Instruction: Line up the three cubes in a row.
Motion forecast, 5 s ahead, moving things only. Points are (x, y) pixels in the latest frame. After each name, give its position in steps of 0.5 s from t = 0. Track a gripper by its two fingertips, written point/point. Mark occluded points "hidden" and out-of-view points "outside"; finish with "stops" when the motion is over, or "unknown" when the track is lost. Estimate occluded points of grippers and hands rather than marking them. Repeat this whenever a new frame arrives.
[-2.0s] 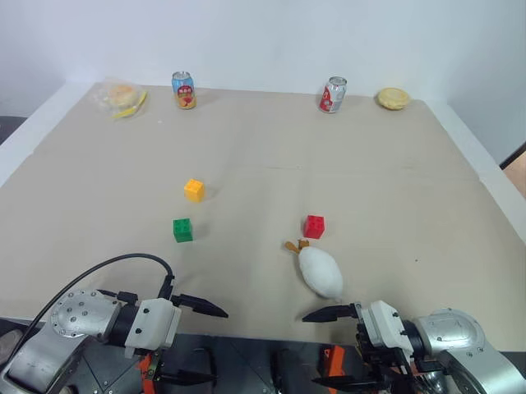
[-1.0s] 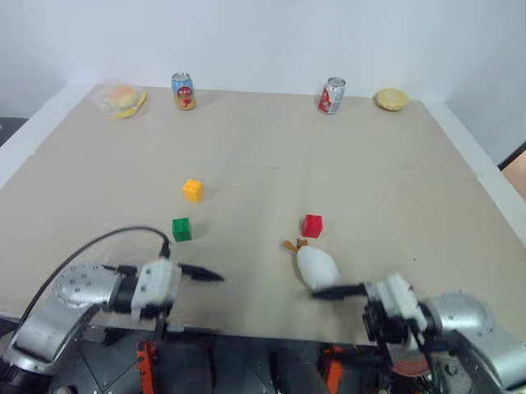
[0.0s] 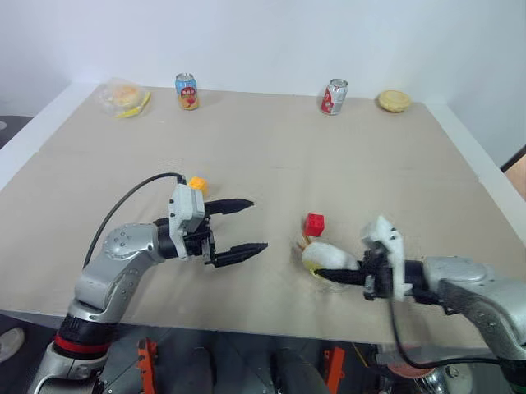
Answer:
white plush duck: (327, 259) (448, 191) (444, 198) hidden (428, 198) stops
red cube: (312, 225) (312, 225) (312, 225) (312, 225) (312, 225) (307, 226) (303, 246) (305, 255) stops
left gripper: (254, 203)/(268, 245) (306, 159)/(331, 194) (329, 159)/(355, 195) (279, 177)/(300, 213) (247, 203)/(264, 238) (247, 208)/(263, 245) (242, 225)/(252, 265) (242, 225)/(252, 265) (198, 182)/(219, 212) (155, 205)/(171, 235) (169, 215)/(174, 245)
right gripper: (322, 259)/(314, 272) (450, 182)/(429, 195) (454, 184)/(427, 197) (377, 161)/(353, 181) (310, 204)/(307, 232) (303, 217)/(299, 239) (301, 236)/(297, 259) (293, 242)/(296, 273) (288, 213)/(289, 251) (270, 203)/(271, 242) (263, 207)/(262, 247)

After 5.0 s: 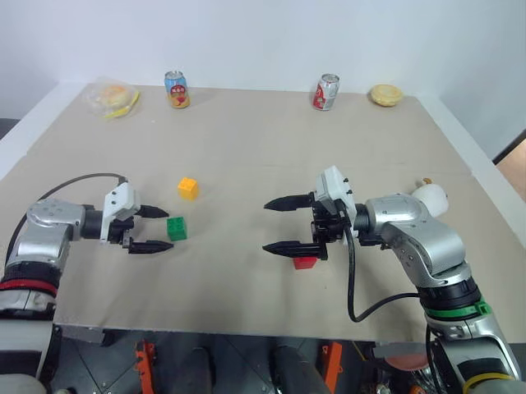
green cube: (180, 229) (178, 227) (215, 240) (260, 255) stops
yellow cube: (191, 190) (191, 190) (191, 190) (191, 190) (191, 190) (191, 190) (191, 190) (191, 189) (195, 191) (209, 217) (217, 252)
left gripper: (169, 215)/(174, 245) (178, 218)/(185, 240) (214, 232)/(221, 252) (258, 246)/(265, 268) (259, 247)/(262, 274) (235, 218)/(244, 246) (177, 166)/(207, 177) (181, 175)/(213, 184) (189, 183)/(210, 193) (215, 211)/(224, 226) (233, 247)/(231, 266)
right gripper: (263, 207)/(262, 247) (271, 196)/(265, 236) (295, 195)/(285, 232) (324, 193)/(311, 229) (324, 194)/(310, 228) (319, 184)/(303, 216) (304, 161)/(287, 192) (294, 159)/(277, 190) (294, 162)/(278, 194) (298, 178)/(287, 214) (298, 192)/(291, 231)

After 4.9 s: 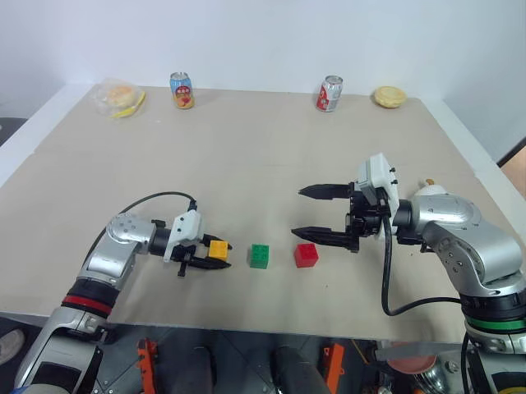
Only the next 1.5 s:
left gripper: (233, 248)/(231, 265) (233, 244)/(230, 270) (233, 240)/(229, 275) (237, 208)/(237, 245)

